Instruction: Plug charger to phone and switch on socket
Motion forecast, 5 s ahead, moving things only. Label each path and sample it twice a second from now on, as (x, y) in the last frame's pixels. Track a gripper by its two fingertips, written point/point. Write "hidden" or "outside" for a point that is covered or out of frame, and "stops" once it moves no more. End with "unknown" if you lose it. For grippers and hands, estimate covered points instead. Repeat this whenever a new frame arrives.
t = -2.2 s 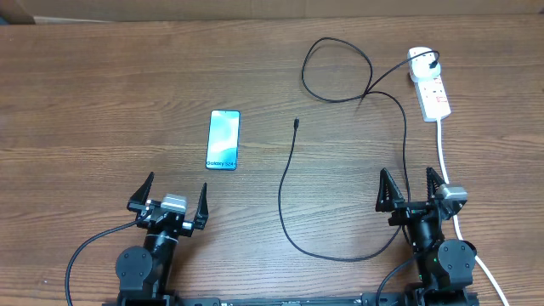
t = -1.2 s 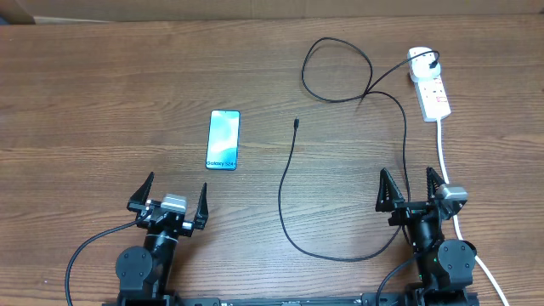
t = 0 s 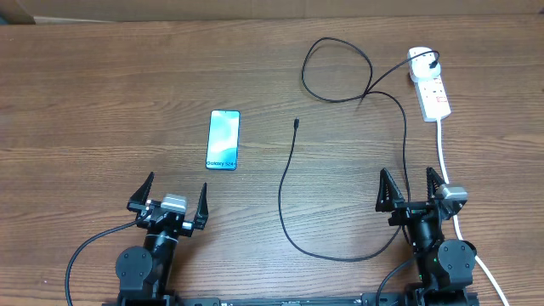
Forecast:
robot's left gripper: (155, 174)/(201, 184) (155, 174)/(201, 184) (155, 174)/(202, 183) (149, 159)/(199, 169) (159, 135)/(206, 145) (156, 116)/(203, 122) (161, 115)/(207, 117) (176, 127)/(218, 124) (202, 127)/(240, 129) (202, 131)/(239, 134) (207, 137)/(243, 141)
robot's right gripper: (385, 171)/(426, 170) (385, 171)/(426, 170) (385, 171)/(426, 170) (386, 171)/(427, 169) (395, 169)/(440, 166) (396, 150)/(443, 150) (382, 124)/(427, 128) (371, 128)/(413, 134) (366, 132)/(407, 139) stops

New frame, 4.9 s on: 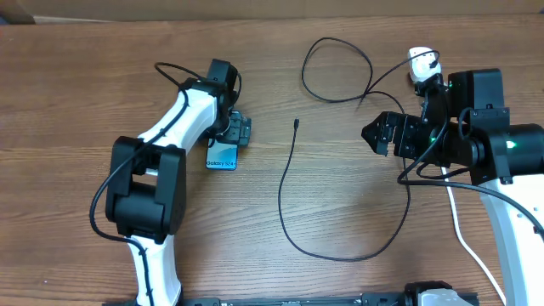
Galaxy smartphone: (224, 139) (224, 140) (226, 141) (223, 146) (218, 150) (215, 149) (208, 149) (204, 139) (210, 135) (224, 137) (244, 138)
robot's left gripper: (206, 136)/(242, 140) (209, 139)/(242, 140) (212, 141)/(237, 140) (210, 150)/(234, 144) (207, 155)/(227, 142) (208, 155)/(227, 140) (196, 155)/(216, 142) (190, 149)/(211, 137) (196, 134)/(217, 121) (215, 146)/(235, 129) (239, 152)/(253, 129)
robot's right gripper: (366, 134)/(407, 142) (366, 134)/(407, 142) (365, 134)/(406, 142) (365, 132)/(406, 140) (365, 130)/(405, 138) (357, 131)/(396, 140) stops

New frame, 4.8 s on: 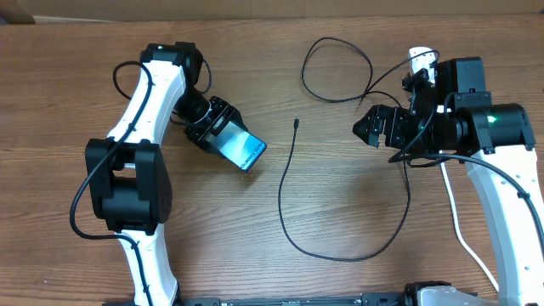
Galaxy smartphone: (234, 141) (259, 134) (274, 115) (263, 119) (252, 122) (232, 132) (230, 125) (230, 124) (230, 124) (233, 124) (237, 123)
robot's left gripper: (229, 153)/(245, 133) (255, 146)/(266, 121) (269, 129)/(275, 100) (269, 121)/(273, 91) (252, 131)/(259, 103) (225, 148)/(236, 124) (221, 136)/(232, 113) (222, 135)/(232, 112) (225, 136)/(235, 113) (232, 136)/(242, 112) (239, 134)/(248, 110)
robot's right gripper: (356, 131)/(395, 140) (356, 131)/(395, 140) (357, 131)/(395, 140) (357, 131)/(395, 140) (356, 128)/(394, 136) (321, 112)/(355, 120) (269, 119)/(300, 128) (253, 120)/(273, 128) (246, 125)/(258, 130) (246, 119)/(254, 124) (247, 118)/(254, 123)

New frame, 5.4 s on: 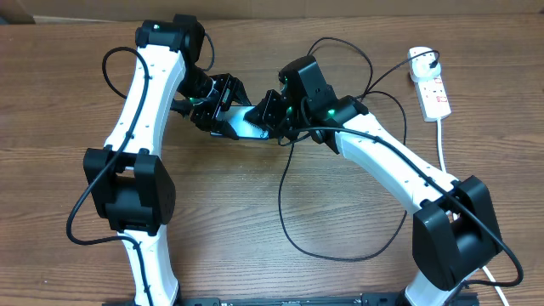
Galaxy smartphone: (241, 122) (243, 122) (246, 122) (253, 118) (268, 106) (274, 101) (278, 93) (280, 71) (281, 49) (282, 31) (279, 31)
robot's left gripper: (239, 134)/(248, 110) (239, 134)/(248, 110) (239, 134)/(248, 110) (234, 142)/(248, 104) (231, 111)/(259, 81) (228, 105)/(257, 84) (239, 100)/(262, 76) (245, 87)/(259, 63) (251, 74)/(263, 49) (263, 51)/(273, 26) (266, 31)/(271, 13)
robot's right gripper: (248, 119)/(252, 121) (248, 119)/(250, 120) (249, 119)/(249, 120) (258, 115)/(258, 115) (277, 101)/(277, 101) (286, 99)/(286, 99) (290, 91)/(290, 91) (299, 73)/(299, 73) (290, 57)/(290, 57) (289, 31)/(289, 31) (286, 25)/(286, 25)

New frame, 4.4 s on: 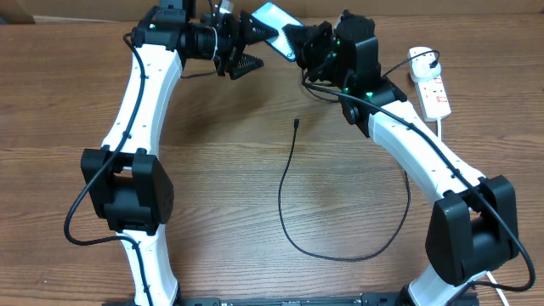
Galaxy smartphone: (282, 31) (279, 31) (277, 30) (275, 27) (275, 23) (276, 21) (278, 24) (269, 33) (248, 69) (228, 102) (209, 96)
robot's left gripper: (262, 59)/(274, 34) (264, 32)/(271, 11) (266, 25)/(269, 12) (268, 13)/(270, 3) (269, 4)/outside (270, 1)/(270, 0) (269, 1)/(269, 1) (264, 11)/(264, 10) (244, 65)/(244, 64) (225, 86)/(225, 85) (211, 80)/(211, 79)
robot's right gripper: (288, 33)/(288, 33) (287, 27)/(287, 27) (281, 28)/(281, 28) (280, 27)/(280, 27) (280, 24)/(280, 24) (280, 23)/(280, 23) (272, 17)/(271, 44) (310, 12)/(312, 50) (344, 78)/(362, 103) (330, 119)/(354, 128) (298, 112)/(315, 113)

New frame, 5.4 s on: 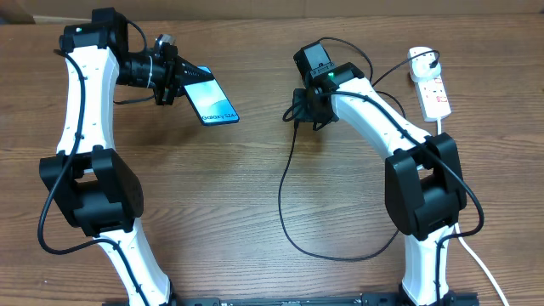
Galaxy smartphone: (209, 96) (209, 96) (209, 96) (209, 96) (209, 96) (209, 95) (209, 93) (209, 82) (209, 71) (211, 68) (212, 68)
black charger cable plug: (296, 124) hidden hidden hidden hidden hidden (277, 112) (266, 118) (254, 123) (258, 129) (269, 133)
robot's left gripper: (211, 80)/(211, 79) (211, 80)/(211, 79) (211, 80)/(211, 79) (211, 80)/(211, 79) (211, 80)/(211, 79) (211, 80)/(211, 79) (211, 78)/(211, 78) (212, 56)/(212, 55) (213, 41)/(213, 41) (217, 42)/(217, 42) (217, 43)/(217, 43)
robot's right gripper: (301, 114)/(312, 115) (294, 118)/(301, 119) (297, 125)/(301, 125) (298, 129)/(302, 129) (299, 132)/(303, 132) (290, 135)/(290, 135) (278, 124)/(278, 124) (270, 145)/(270, 145) (255, 139)/(255, 139) (266, 141)/(266, 141) (281, 145)/(283, 145)

